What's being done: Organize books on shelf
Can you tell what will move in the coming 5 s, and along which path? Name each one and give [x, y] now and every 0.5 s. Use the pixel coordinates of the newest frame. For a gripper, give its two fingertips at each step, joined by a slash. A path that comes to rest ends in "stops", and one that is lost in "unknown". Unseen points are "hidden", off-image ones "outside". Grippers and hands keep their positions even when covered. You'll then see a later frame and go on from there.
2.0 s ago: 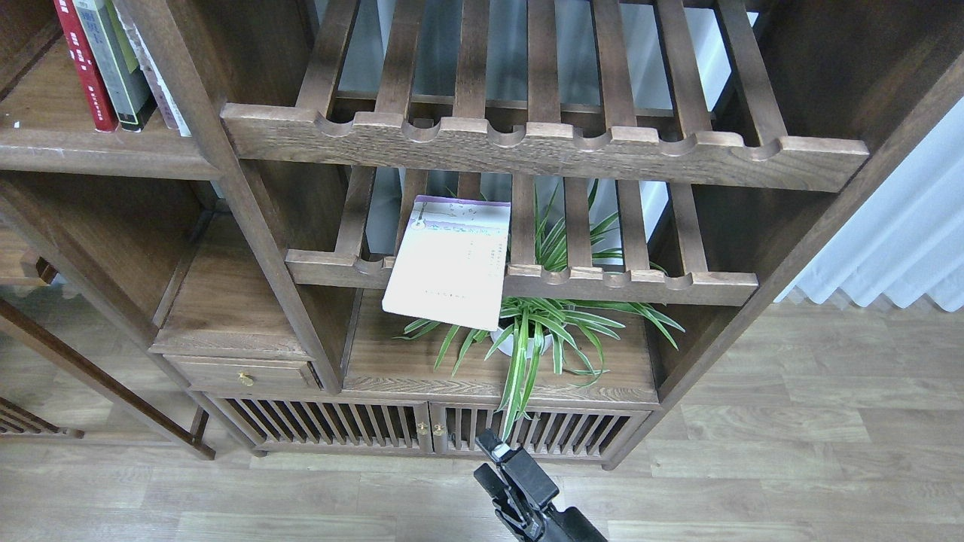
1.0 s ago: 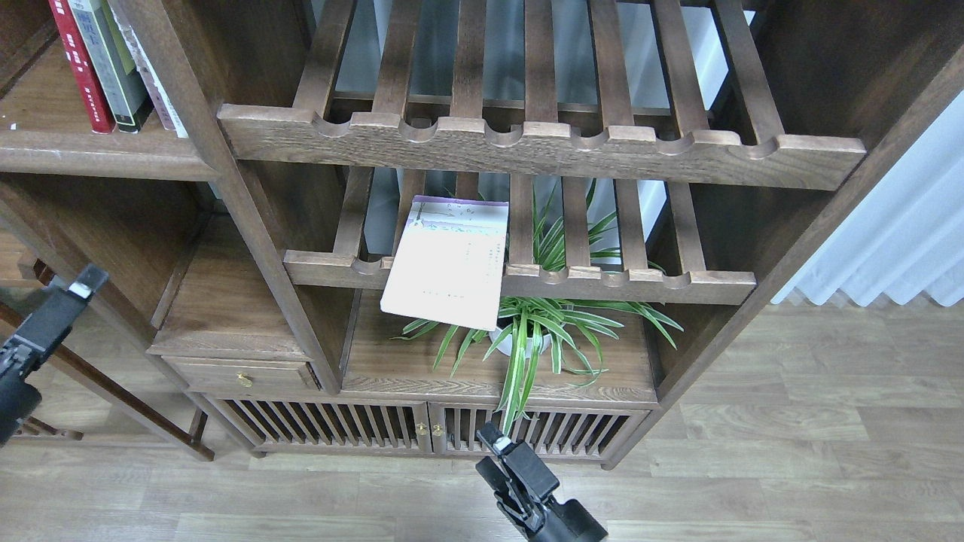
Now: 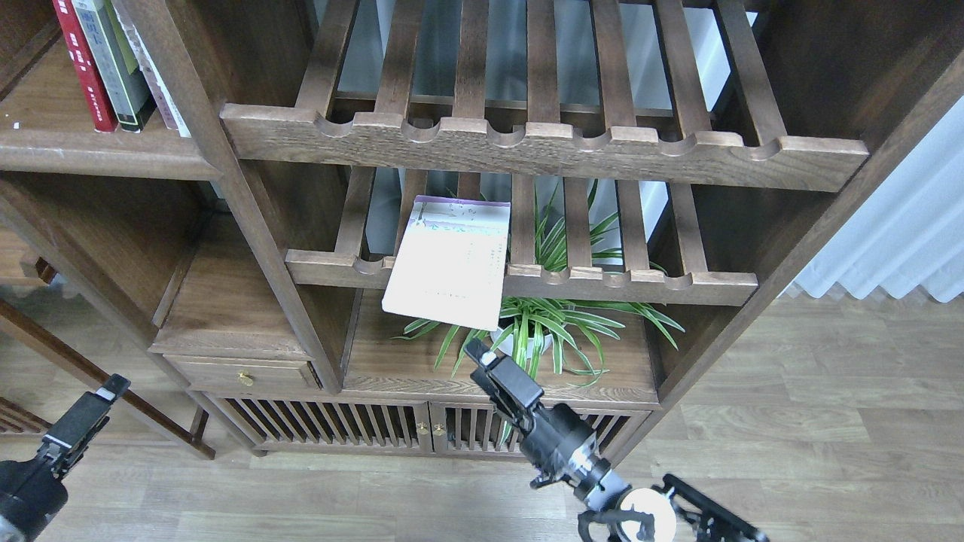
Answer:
white and lavender book: [449, 260] [449, 260] [449, 260] [449, 260] [448, 260] [429, 260] [403, 327] [375, 411] [361, 441] [356, 457] [359, 463]
robot's left gripper: [89, 377]/[155, 414] [82, 376]/[149, 413] [78, 374]/[145, 411] [75, 377]/[143, 413] [75, 378]/[143, 413] [81, 380]/[148, 416] [130, 388]/[194, 420] [214, 396]/[272, 429] [257, 394]/[311, 432] [294, 403]/[345, 443] [325, 401]/[350, 422]
robot's right gripper: [500, 336]/[450, 380] [488, 289]/[440, 336] [483, 280]/[439, 328] [479, 282]/[450, 313] [463, 288]/[460, 291] [445, 298]/[442, 300] [419, 383]/[416, 385] [399, 448]/[397, 452] [385, 479]/[383, 483] [382, 491]/[380, 495] [380, 503]/[378, 508]

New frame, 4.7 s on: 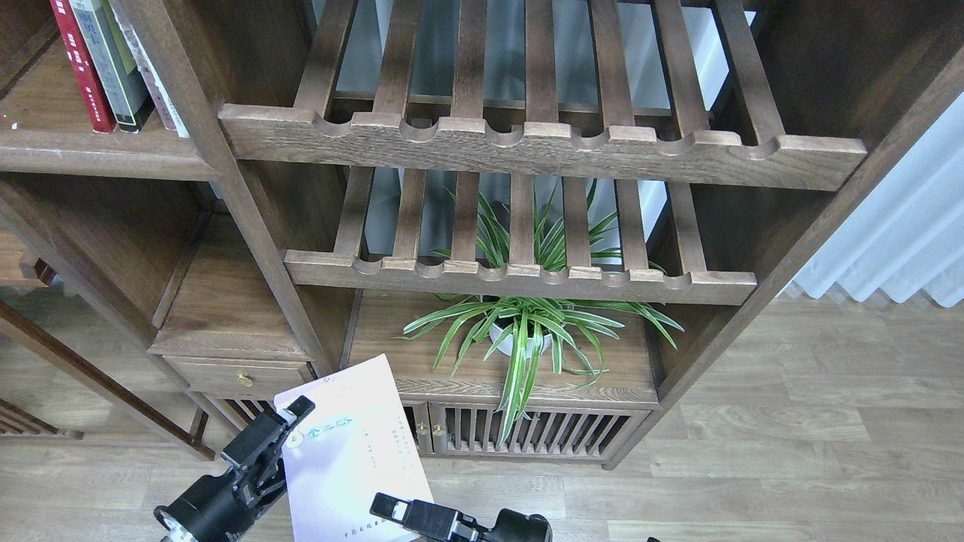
white and lavender book: [354, 462] [361, 463] [362, 466] [356, 461] [297, 434] [195, 390] [67, 325] [0, 236] [0, 155] hidden hidden
robot's left gripper: [302, 401]/[348, 437] [338, 404]/[357, 420] [352, 417]/[357, 421] [327, 424]/[332, 429] [277, 390]/[286, 397] [143, 337]/[150, 342] [8, 268]/[16, 274] outside outside outside outside
robot's right gripper: [380, 497]/[378, 502] [380, 503]/[378, 508] [383, 496]/[380, 502] [392, 475]/[387, 485] [415, 455]/[384, 531] [417, 463]/[385, 540] [418, 470]/outside [421, 477]/outside stops

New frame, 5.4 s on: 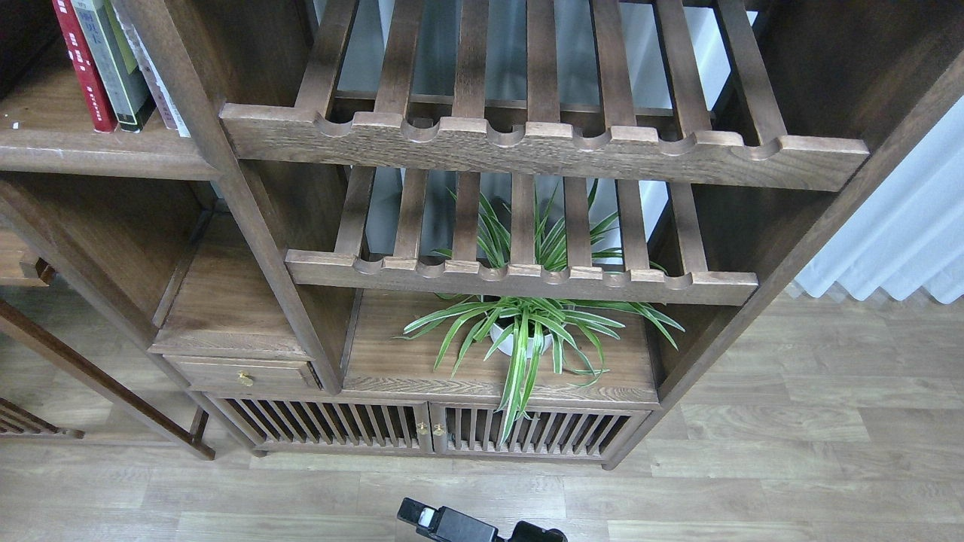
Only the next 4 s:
robot's left gripper: outside outside outside outside outside outside [14, 42]/[61, 88] [125, 172]/[164, 207] [167, 235]/[231, 281]
robot's right gripper: [429, 475]/outside [437, 464]/[403, 535] [437, 462]/[403, 534] [449, 442]/[412, 509] [467, 393]/[424, 452] [469, 373]/[425, 431] [476, 355]/[430, 412] [487, 343]/[440, 398] [493, 338]/[446, 392]

